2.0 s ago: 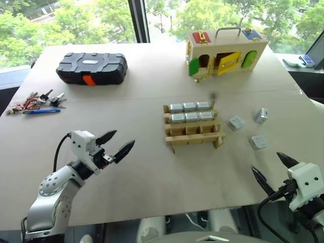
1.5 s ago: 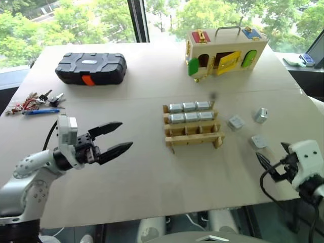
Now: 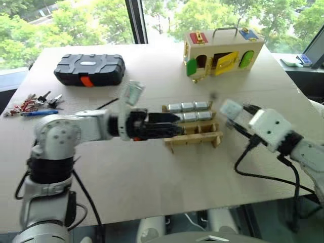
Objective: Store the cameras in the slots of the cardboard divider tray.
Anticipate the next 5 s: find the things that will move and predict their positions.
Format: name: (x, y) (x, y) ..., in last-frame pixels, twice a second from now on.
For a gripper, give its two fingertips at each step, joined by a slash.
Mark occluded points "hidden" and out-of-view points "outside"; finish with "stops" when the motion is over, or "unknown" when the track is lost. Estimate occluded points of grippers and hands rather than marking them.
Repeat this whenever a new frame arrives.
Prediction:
small silver camera: (231, 109) (199, 111) (188, 114) (184, 120) (180, 126) (180, 129) stops
small silver camera: hidden (261, 115) (261, 115) (261, 115) (261, 115) (261, 115) (261, 115) (261, 115) (261, 114) (205, 106) (192, 128)
left gripper: (181, 118)/(184, 130) (194, 111)/(199, 116) (193, 113)/(197, 116) (189, 119)/(191, 123) (184, 124)/(185, 130) (189, 119)/(191, 136) (166, 104)/(172, 124) (148, 117)/(154, 140) (141, 120)/(147, 145) (136, 127)/(143, 151) (130, 132)/(138, 155)
right gripper: (226, 120)/(239, 105) (198, 121)/(205, 103) (201, 124)/(209, 103) (218, 129)/(230, 105) (231, 135)/(247, 108) (233, 137)/(251, 110) (252, 121)/(274, 110) (256, 112)/(273, 108) (254, 116)/(264, 110) (198, 111)/(204, 100) (184, 135)/(191, 121)

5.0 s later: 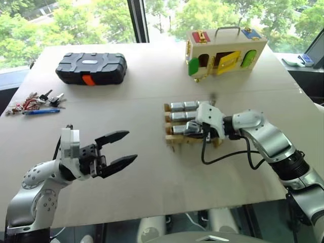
small silver camera: (192, 128) (195, 127) (197, 127) (195, 129) (196, 129) (196, 130) (195, 128) (197, 129) stops
left gripper: (130, 132)/(138, 155) (128, 133)/(137, 156) (128, 135)/(137, 158) (128, 136)/(137, 159) (131, 134)/(138, 158) (132, 137)/(139, 161) (132, 137)/(138, 162) (132, 140)/(138, 165) (131, 142)/(139, 166) (133, 139)/(141, 164) (137, 135)/(143, 160)
right gripper: (184, 135)/(191, 121) (188, 134)/(193, 120) (190, 134)/(194, 119) (193, 138)/(189, 119) (195, 138)/(194, 116) (196, 138)/(197, 115) (197, 132)/(196, 122) (199, 133)/(198, 122) (201, 135)/(199, 124) (202, 131)/(204, 115) (208, 132)/(215, 114)

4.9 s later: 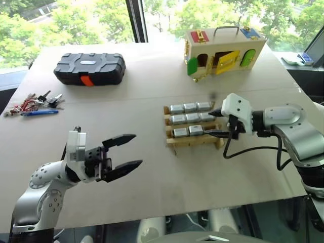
small silver camera: hidden (236, 123) (237, 122) (223, 101) (196, 92) (180, 96) (185, 103) (205, 117) (215, 125) (211, 126) (211, 128)
left gripper: (137, 135)/(143, 160) (138, 133)/(144, 159) (139, 131)/(145, 154) (153, 107)/(163, 120) (170, 91)/(182, 96) (177, 90)/(185, 92) (186, 96)/(190, 98) (207, 112)/(211, 116) (218, 121)/(222, 128) (214, 120)/(217, 129) (212, 120)/(213, 133)
right gripper: (204, 132)/(208, 113) (228, 129)/(243, 115) (231, 126)/(245, 117) (219, 109)/(230, 95) (193, 102)/(200, 82) (177, 110)/(184, 82) (199, 117)/(210, 86) (233, 130)/(250, 104) (246, 144)/(267, 120) (251, 155)/(270, 128) (256, 157)/(272, 128)

